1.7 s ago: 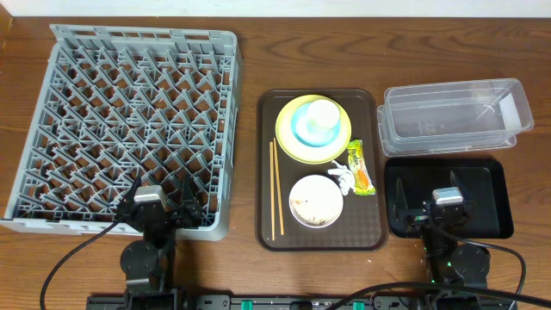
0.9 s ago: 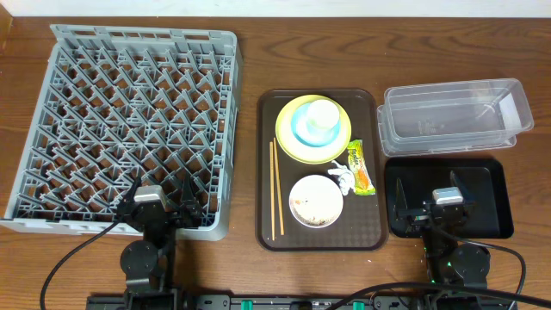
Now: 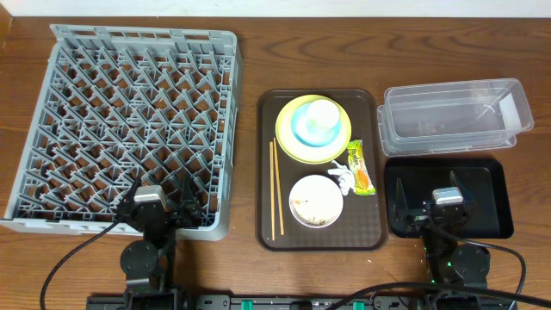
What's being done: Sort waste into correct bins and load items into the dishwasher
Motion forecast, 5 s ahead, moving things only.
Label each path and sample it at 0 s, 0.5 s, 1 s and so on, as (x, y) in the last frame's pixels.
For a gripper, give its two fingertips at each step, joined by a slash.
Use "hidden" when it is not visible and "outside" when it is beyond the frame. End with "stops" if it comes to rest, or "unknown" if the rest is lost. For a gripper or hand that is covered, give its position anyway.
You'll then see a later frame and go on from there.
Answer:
robot's left gripper: (141, 170)/(189, 169) (141, 170)/(189, 169) (141, 170)/(189, 169) (141, 170)/(189, 169) (141, 170)/(189, 169) (150, 175)/(195, 174) (162, 122)/(208, 123) (220, 158)/(222, 158) (220, 175)/(229, 175) (221, 152)/(231, 152) (226, 162)/(236, 163)

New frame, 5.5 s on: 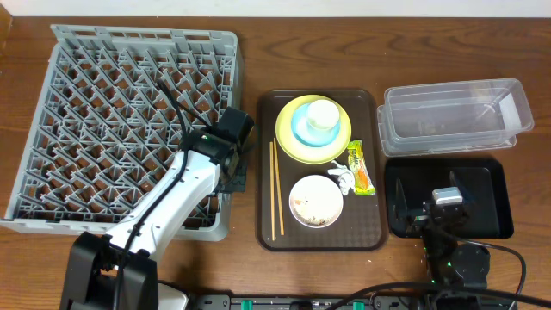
grey dishwasher rack: (127, 131) (129, 134) (130, 138) (131, 141) (133, 144) (135, 146) stops
robot's left gripper: (231, 172)/(234, 173) (232, 176)/(235, 176) (238, 178)/(241, 178) (239, 183)/(242, 183) (239, 187)/(242, 187) (246, 194)/(249, 194) (240, 196)/(250, 196) (223, 152)/(254, 150) (246, 159)/(258, 158) (266, 159)/(300, 170) (264, 162)/(301, 175)

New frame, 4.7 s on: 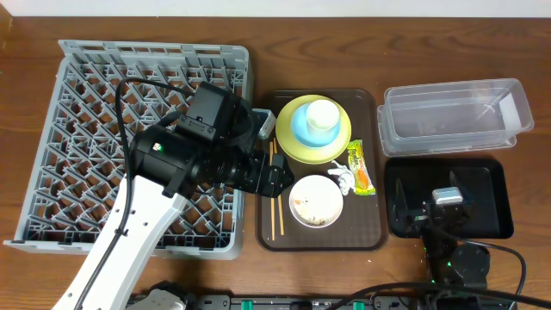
robot's left gripper: (266, 159)/(302, 172) (264, 163)/(301, 176) (264, 163)/(301, 176) (265, 160)/(302, 173) (265, 156)/(303, 169) (265, 172)/(293, 180) (261, 198)/(268, 198) (259, 187)/(268, 188) (266, 185)/(267, 185) (278, 183)/(280, 183) (302, 190)/(304, 190)

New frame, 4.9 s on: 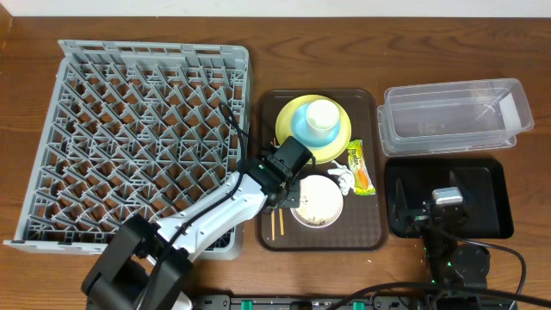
white bowl with food scraps: (316, 201) (333, 205) stops
robot's left gripper: (294, 189)/(296, 189) (306, 194)/(308, 194) (281, 186)/(286, 187) (277, 189)/(283, 189) (278, 189)/(283, 189) (278, 181)/(284, 181) (276, 188)/(284, 188) (279, 191)/(291, 191) (279, 192)/(294, 192) (280, 193)/(292, 193) (283, 194)/(291, 194)

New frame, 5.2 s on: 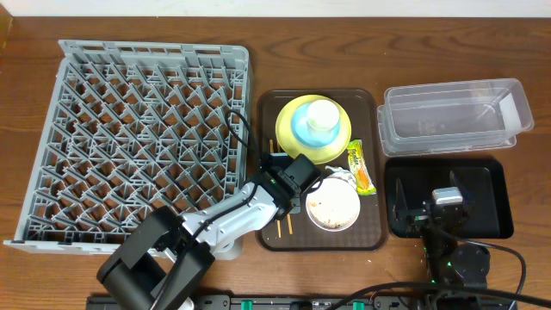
wooden chopstick: (275, 189) (274, 179) (257, 170) (230, 162) (225, 164) (226, 169) hidden (226, 169) stops
white bowl with food scraps: (333, 205) (333, 205) (333, 205) (333, 205) (333, 205) (333, 205) (333, 205) (331, 204) (323, 200) (317, 196) (320, 197)
robot's left gripper: (284, 193)/(292, 193) (281, 195)/(282, 195) (260, 158)/(262, 158) (229, 152)/(231, 152) (228, 159)/(240, 161) (216, 143)/(255, 147) (268, 171)/(293, 175) (290, 186)/(320, 192) (288, 186)/(311, 189) (296, 182)/(320, 183) (322, 173)/(352, 179)

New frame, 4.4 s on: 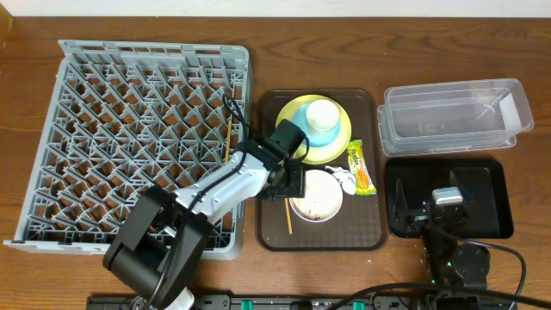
wooden chopstick: (284, 186) (284, 186) (284, 186) (284, 186) (285, 185) (287, 183) (289, 183) (288, 184) (281, 175) (264, 155) (239, 164)
robot's left gripper: (289, 182)/(312, 183) (321, 173)/(351, 179) (306, 171)/(332, 174) (288, 162)/(301, 163) (283, 177)/(294, 178) (286, 176)/(295, 176) (288, 175)/(300, 175) (293, 181)/(304, 181) (293, 178)/(295, 178) (270, 146)/(272, 146) (238, 153)/(240, 153)

